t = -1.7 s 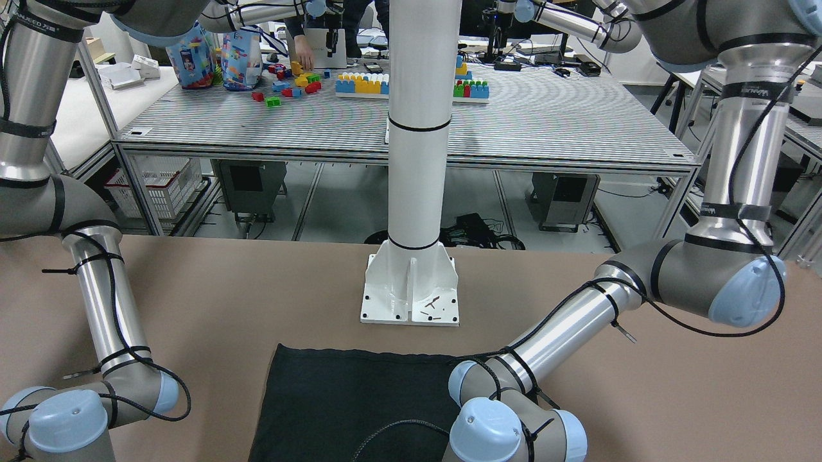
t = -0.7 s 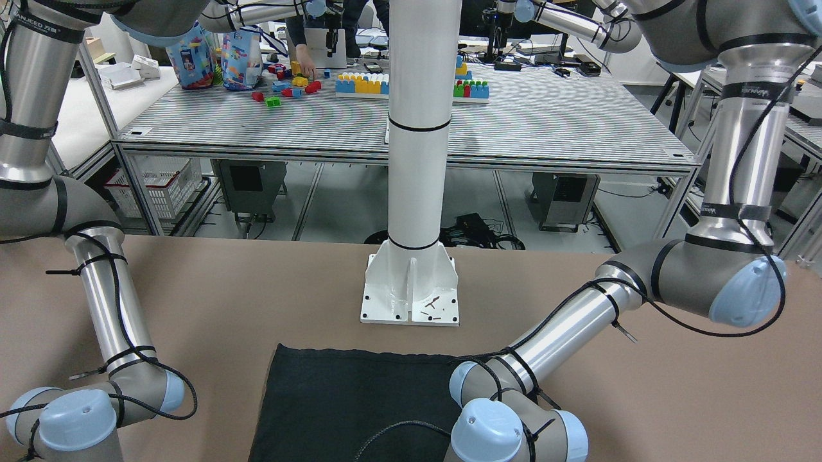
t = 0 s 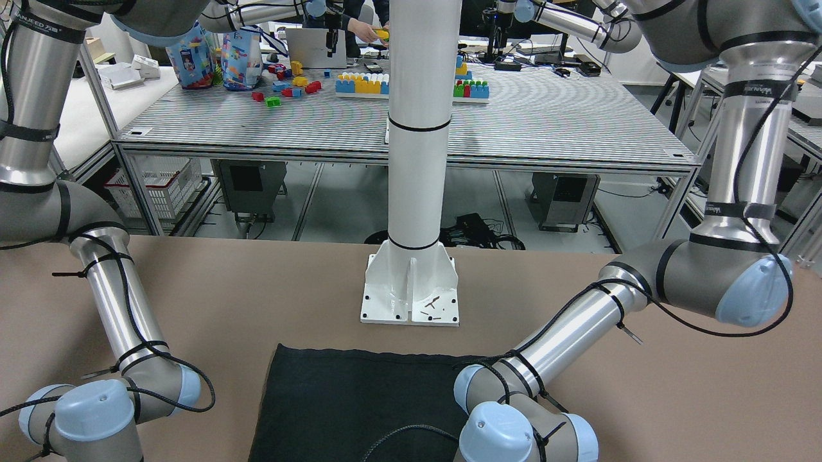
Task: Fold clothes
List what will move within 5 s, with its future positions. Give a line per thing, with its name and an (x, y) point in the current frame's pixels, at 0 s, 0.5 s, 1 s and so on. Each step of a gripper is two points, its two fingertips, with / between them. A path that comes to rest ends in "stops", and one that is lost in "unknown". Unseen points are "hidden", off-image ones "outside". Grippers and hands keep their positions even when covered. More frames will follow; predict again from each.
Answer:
left gripper: outside outside outside outside outside outside outside (286, 373)/(324, 371) (265, 365)/(298, 362) stops
right gripper: outside outside outside outside outside outside outside (509, 364)/(539, 380) (511, 351)/(542, 358) stops

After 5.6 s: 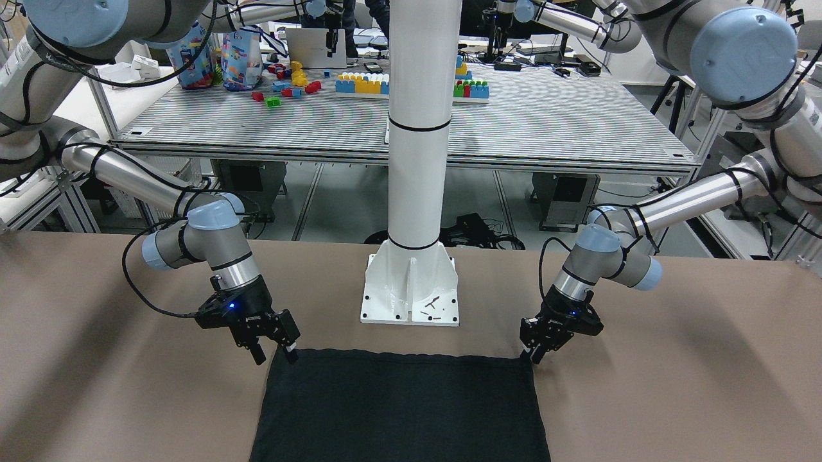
left gripper: (261, 363)/(293, 362) (260, 363)/(292, 362) (260, 363)/(292, 362) (260, 359)/(287, 357) (265, 354)/(286, 354) (274, 351)/(290, 352) (281, 350)/(291, 350) (286, 352)/(292, 352) (286, 361)/(292, 361) (286, 371)/(292, 371) (291, 349)/(296, 349)
right gripper: (524, 359)/(536, 363) (525, 361)/(533, 363) (525, 362)/(531, 363) (525, 362)/(530, 363) (525, 362)/(530, 363) (524, 362)/(529, 363) (524, 363)/(529, 364) (521, 366)/(527, 367) (512, 374)/(518, 375) (503, 382)/(509, 384) (502, 361)/(507, 364)

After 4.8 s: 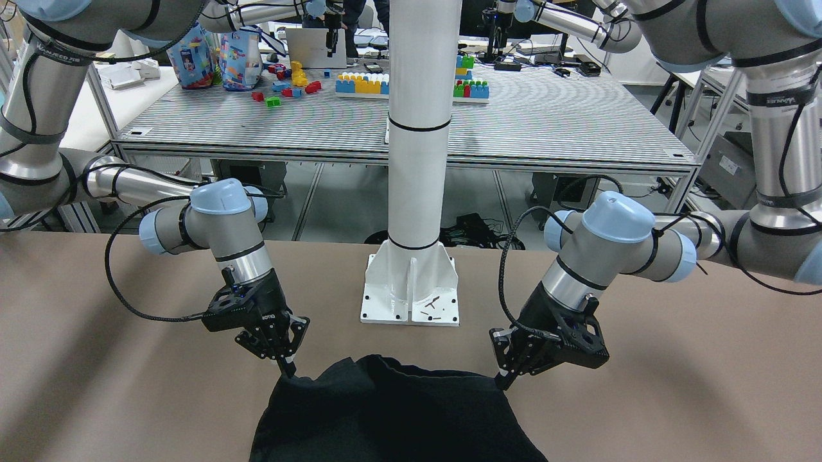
black T-shirt: (393, 416) (402, 389) (411, 362) (408, 389) (402, 409) (397, 422) stops
left gripper: (286, 376)/(292, 376) (298, 313)/(303, 312) (310, 250)/(314, 249) (287, 302)/(291, 301) (260, 356)/(265, 356) (234, 400)/(239, 399) (236, 442)/(241, 440) (221, 454)/(242, 457) (213, 451)/(248, 456) (218, 444)/(259, 447) (222, 436)/(270, 438)
right gripper: (498, 386)/(503, 389) (508, 327)/(512, 330) (517, 268)/(520, 271) (533, 340)/(537, 343) (540, 403)/(545, 405) (544, 450)/(549, 450) outside outside outside outside outside

